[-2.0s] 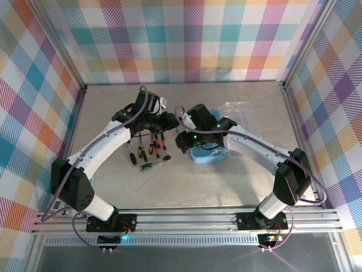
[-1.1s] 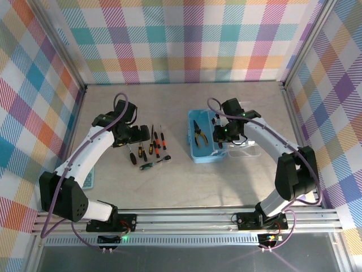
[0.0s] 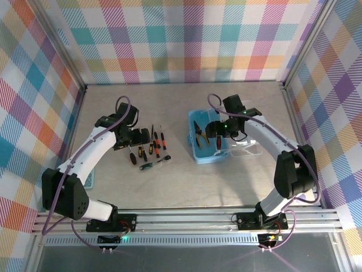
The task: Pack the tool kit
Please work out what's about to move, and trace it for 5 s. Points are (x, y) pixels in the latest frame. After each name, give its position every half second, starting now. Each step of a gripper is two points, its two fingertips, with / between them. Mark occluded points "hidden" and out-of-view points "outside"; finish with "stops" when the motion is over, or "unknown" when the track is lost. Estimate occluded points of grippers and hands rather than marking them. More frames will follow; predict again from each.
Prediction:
file with yellow and black handle: (140, 144) (140, 144) (140, 144) (139, 143) (138, 137) (136, 130) (169, 117) (182, 114) (187, 120) (193, 125) (193, 122)
robot's left gripper: (124, 145)/(145, 140) (131, 148)/(145, 145) (134, 153)/(142, 152) (135, 151)/(141, 151) (139, 151)/(141, 150) (136, 138)/(137, 138) (172, 126)/(173, 125) (183, 122)/(184, 122) (188, 130)/(189, 130) (192, 134)/(193, 134) (194, 132)/(194, 132)
robot's right gripper: (209, 134)/(223, 133) (208, 130)/(226, 128) (207, 132)/(224, 130) (207, 133)/(224, 131) (207, 133)/(225, 131) (206, 135)/(223, 132) (186, 138)/(201, 133) (185, 134)/(197, 130) (192, 114)/(201, 113) (190, 111)/(197, 111) (190, 114)/(191, 114)

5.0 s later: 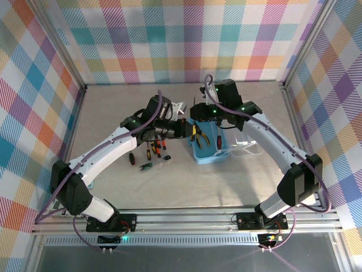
file with yellow and black handle: (193, 122) (214, 114) (238, 113) (238, 123) stops
orange and black screwdriver: (163, 139) (163, 139) (163, 139) (163, 139) (163, 139) (163, 139) (163, 139) (162, 139) (163, 139) (177, 124) (192, 119)
robot's left gripper: (194, 132)/(194, 132) (174, 125)/(192, 123) (138, 132)/(158, 127) (139, 137)/(158, 134) (138, 139)/(156, 137) (156, 142)/(166, 140) (160, 135)/(168, 134) (161, 135)/(164, 135) (163, 135)/(163, 135) (177, 121)/(177, 121) (196, 116)/(196, 116)
robot's right gripper: (190, 114)/(192, 114) (216, 101)/(216, 101) (236, 109)/(236, 109) (233, 117)/(236, 116) (223, 113)/(242, 110) (214, 126)/(232, 122) (211, 125)/(229, 122) (211, 126)/(228, 123) (211, 126)/(229, 123) (208, 123)/(224, 120) (189, 125)/(199, 123)

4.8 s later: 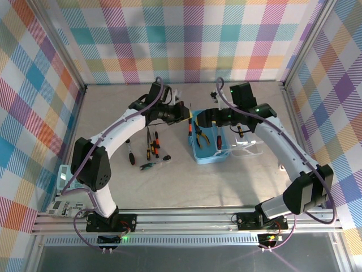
orange and black screwdriver: (190, 121) (196, 116) (196, 116) (221, 117) (255, 119) (255, 122) (254, 124) (254, 125) (254, 125) hidden hidden
robot's left gripper: (191, 117)/(191, 116) (197, 115)/(197, 115) (196, 112)/(196, 112) (165, 120)/(182, 116) (138, 131)/(158, 128) (138, 133)/(157, 130) (138, 134)/(158, 131) (137, 136)/(157, 133) (127, 148)/(147, 144) (119, 149)/(136, 143) (120, 149)/(133, 144)
robot's right gripper: (196, 121)/(207, 119) (189, 125)/(199, 124) (192, 125)/(195, 124) (220, 118)/(221, 118) (256, 125)/(257, 125) (254, 128)/(255, 127) (249, 129)/(257, 128) (230, 122)/(250, 118) (209, 131)/(227, 126) (203, 135)/(221, 129) (203, 134)/(221, 129)

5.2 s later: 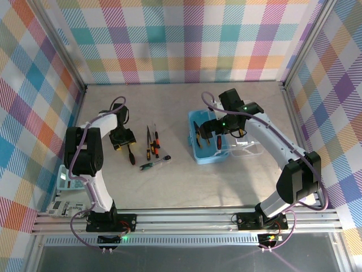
red and black ratchet wrench: (130, 152) (129, 150) (145, 142) (154, 137) (156, 137) (156, 137) (153, 139) (149, 141) (147, 141) (148, 138) (156, 134)
file with yellow and black handle: (148, 147) (148, 147) (148, 147) (148, 147) (148, 147) (148, 147) (145, 147) (143, 147) (141, 147) stops
file with yellow and black handle: (151, 141) (151, 141) (151, 141) (151, 141) (151, 141) (151, 141) (148, 142) (146, 142) stops
orange and black screwdriver: (156, 147) (156, 147) (158, 147) (160, 146) (162, 146) (163, 146) (157, 149) (152, 151) (148, 153) stops
robot's left gripper: (121, 148)/(131, 144) (126, 144)/(126, 144) (133, 138)/(133, 138) (159, 129)/(159, 129) (144, 139)/(153, 136) (142, 142)/(156, 134) (142, 142)/(151, 136) (143, 141)/(145, 140) (144, 137)/(145, 137) (144, 133)/(145, 133) (152, 130)/(153, 129)
robot's right gripper: (203, 134)/(221, 129) (203, 134)/(221, 128) (203, 134)/(220, 128) (189, 139)/(205, 131) stops

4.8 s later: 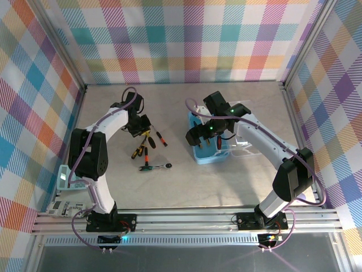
red and black ratchet wrench: (148, 136) (168, 131) (181, 129) (185, 127) (210, 124) (223, 131) (226, 134) stops
robot's left gripper: (147, 132)/(147, 131) (167, 126)/(168, 126) (181, 125)/(182, 124) (183, 121)/(183, 121) (155, 119)/(169, 111) (138, 130)/(154, 123) (138, 130)/(154, 123) (138, 130)/(154, 123) (136, 132)/(152, 125) (131, 147)/(144, 143) (130, 153)/(137, 151)
robot's right gripper: (190, 140)/(206, 132) (180, 136)/(195, 130) (175, 135)/(185, 132) (183, 131)/(184, 131) (206, 127)/(207, 127) (225, 137)/(227, 137) (226, 137)/(227, 137) (221, 137)/(225, 136) (212, 128)/(230, 126) (200, 130)/(218, 126) (199, 131)/(218, 126)

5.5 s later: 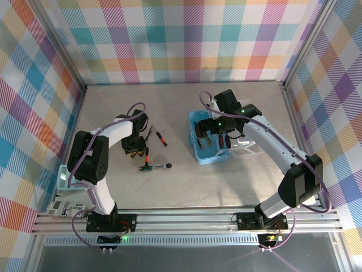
file with yellow and black handle: (140, 146) (139, 146) (138, 145) (137, 145) (137, 128) (166, 113) (179, 109) (183, 111) (183, 112) (201, 111) (229, 109)
robot's left gripper: (131, 153)/(138, 152) (131, 153)/(139, 152) (133, 153)/(139, 152) (136, 153)/(138, 152) (136, 140)/(138, 140) (171, 120)/(172, 120) (182, 118)/(183, 118) (185, 121)/(186, 121) (186, 122)/(186, 121) (176, 123)/(185, 119) (136, 126)/(155, 119)
robot's right gripper: (199, 132)/(217, 127) (199, 133)/(217, 128) (199, 133)/(217, 128) (199, 133)/(217, 128) (197, 133)/(215, 129) (184, 133)/(199, 126) (182, 131)/(195, 125) (183, 128)/(191, 124) (185, 127)/(187, 126) (197, 123)/(198, 122) (240, 126)/(242, 126)

